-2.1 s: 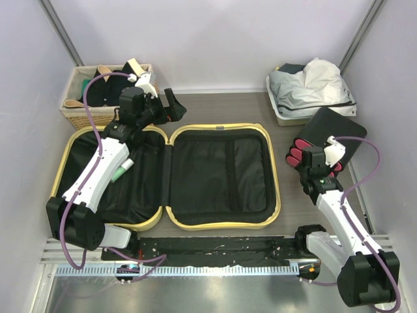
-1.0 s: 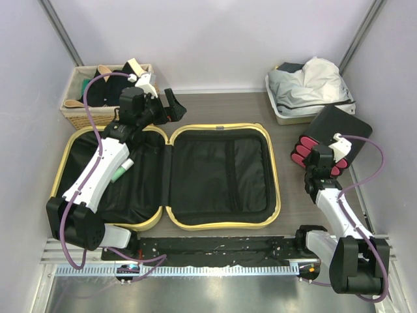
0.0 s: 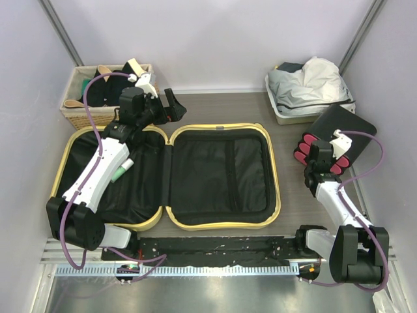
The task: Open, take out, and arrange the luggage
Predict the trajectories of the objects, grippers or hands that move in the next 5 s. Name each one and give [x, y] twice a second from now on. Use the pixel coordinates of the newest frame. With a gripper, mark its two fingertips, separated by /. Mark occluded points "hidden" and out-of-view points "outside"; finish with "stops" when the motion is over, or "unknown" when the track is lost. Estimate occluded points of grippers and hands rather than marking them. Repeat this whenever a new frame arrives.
black organizer with pink drawers: [336, 139] [333, 142] [332, 143] [332, 138] [326, 138] stops
pink drawer with black knob: [320, 158] [319, 164] [318, 165] [315, 156] [300, 149] [300, 149] hidden hidden [298, 147] [295, 150] [292, 152]
pink drawer with black knob: [316, 166] [316, 171] [315, 172] [311, 164] [297, 156] [297, 156] hidden hidden hidden hidden hidden
robot's right gripper: [316, 156]/[323, 162] [315, 162]/[322, 167] [313, 167]/[321, 173] [306, 155]/[314, 160] [294, 155]/[294, 155] [287, 156]/[296, 163] [290, 149]/[299, 157] [294, 152]/[299, 157] [285, 155]/[291, 159] [278, 156]/[284, 160] [274, 154]/[284, 162]

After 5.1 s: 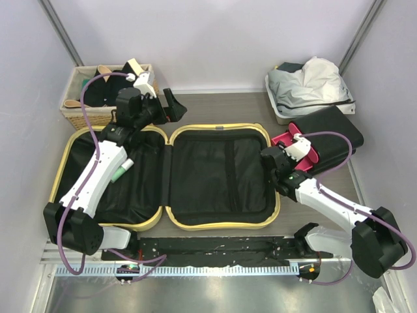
green bottle with white cap: [121, 170] [121, 170] [121, 170] [121, 171] [125, 171] [123, 166] [159, 134] [185, 125] [200, 126] [210, 129] [213, 129]
robot's left gripper: [165, 110]/[185, 108] [124, 126]/[147, 124] [115, 154]/[136, 157] [115, 168]/[130, 169] [123, 170]/[130, 170] [121, 162]/[129, 161] [151, 136]/[158, 135] [186, 118]/[191, 116] [200, 125]/[204, 122] [210, 129]/[214, 126] [202, 129]/[215, 122]
robot's right gripper: [272, 153]/[283, 161] [255, 151]/[270, 157] [254, 126]/[272, 126] [260, 126]/[280, 126] [262, 128]/[282, 128] [252, 129]/[271, 128] [231, 130]/[245, 127] [210, 130]/[225, 125] [203, 139]/[217, 133] [208, 136]/[215, 134] [221, 139]/[229, 136]

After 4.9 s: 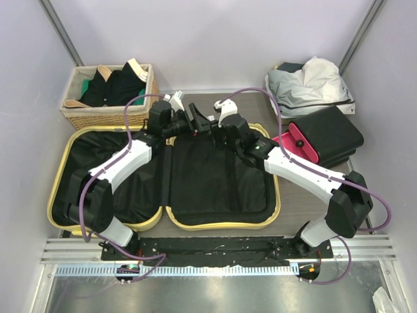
green bottle with white cap: [213, 129] hidden [284, 149] [288, 150] [294, 155] [291, 157] hidden hidden hidden hidden hidden
black organizer with pink drawers: [324, 140] [324, 140] [324, 140] [324, 140] [324, 140] [324, 140] [324, 140] [325, 139] [331, 138] [337, 137] [338, 137]
pink drawer with black knob: [292, 153] [292, 153] [292, 153] [292, 153] [292, 153] [292, 153] [292, 153] [297, 153] hidden hidden [312, 147]
robot's left gripper: [207, 131]/[217, 125] [176, 115]/[191, 108] [175, 118]/[192, 112] [176, 118]/[192, 112] [175, 118]/[192, 112] [176, 118]/[192, 112] [176, 118]/[192, 112] [176, 118]/[192, 112] [176, 118]/[192, 112] [177, 118]/[194, 112] [180, 119]/[196, 114]
robot's right gripper: [213, 136]/[220, 134] [261, 136]/[269, 133] [281, 148]/[288, 144] [286, 152]/[292, 148] [287, 154]/[297, 146] [285, 153]/[291, 151] [278, 169]/[282, 168] [294, 158]/[297, 157] [304, 159]/[308, 158] [307, 154]/[311, 154] [293, 163]/[303, 168]

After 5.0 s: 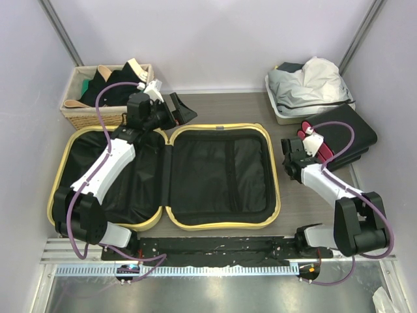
robot's right gripper: [294, 162]/[304, 168] [296, 160]/[304, 167] [299, 158]/[305, 165] [300, 158]/[303, 162] [293, 155]/[293, 156] [301, 155]/[307, 163] [302, 157]/[306, 162] [295, 159]/[298, 164] [290, 161]/[294, 165] [285, 161]/[296, 169] [289, 153]/[302, 157]

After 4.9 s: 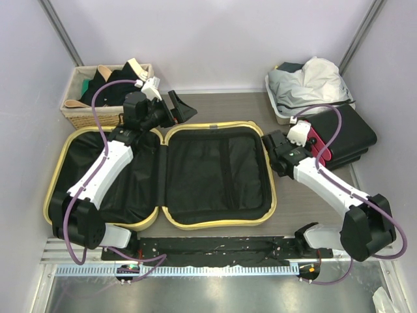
small round jar: hidden hidden hidden hidden hidden [115, 159] [115, 159] [115, 159] hidden [182, 149] [202, 161]
pink drawer with black knob: hidden [302, 159] [302, 159] [299, 160] [297, 161] stops
robot's left gripper: [180, 115]/[196, 110] [179, 115]/[196, 111] [176, 114]/[193, 111] [160, 116]/[180, 113] [110, 148]/[132, 139] [102, 160]/[121, 152] [108, 163]/[122, 158] [110, 164]/[123, 160] [111, 159]/[125, 155] [163, 149]/[177, 154] [194, 161]/[206, 170]
robot's right gripper: [289, 153]/[302, 158] [285, 153]/[297, 154] [286, 152]/[298, 151] [274, 159]/[281, 159] [274, 142]/[289, 144] [271, 135]/[286, 136] [269, 134]/[283, 135] [267, 133]/[282, 134] [266, 132]/[280, 132] [221, 138]/[232, 135] [207, 147]/[218, 145]

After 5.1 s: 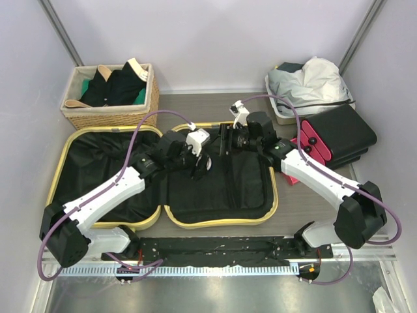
small round jar: [207, 164] [211, 168] [215, 163] [223, 162] [260, 150] hidden hidden hidden hidden hidden [288, 160]
robot's left gripper: [196, 162]/[207, 172] [200, 165]/[210, 175] [206, 159]/[213, 166] [209, 161]/[218, 172] [194, 146]/[212, 161] [172, 138]/[194, 147] [171, 141]/[193, 150] [171, 142]/[193, 151] [172, 144]/[193, 153] stops
robot's right gripper: [206, 150]/[216, 148] [205, 163]/[208, 163] [211, 157]/[216, 156] [221, 160]/[226, 159] [262, 144]/[268, 145] [293, 150]/[300, 150] [289, 153]/[305, 152] [292, 150]/[301, 152] [292, 168]/[296, 169] [299, 157]/[303, 158] [284, 170]/[287, 171]

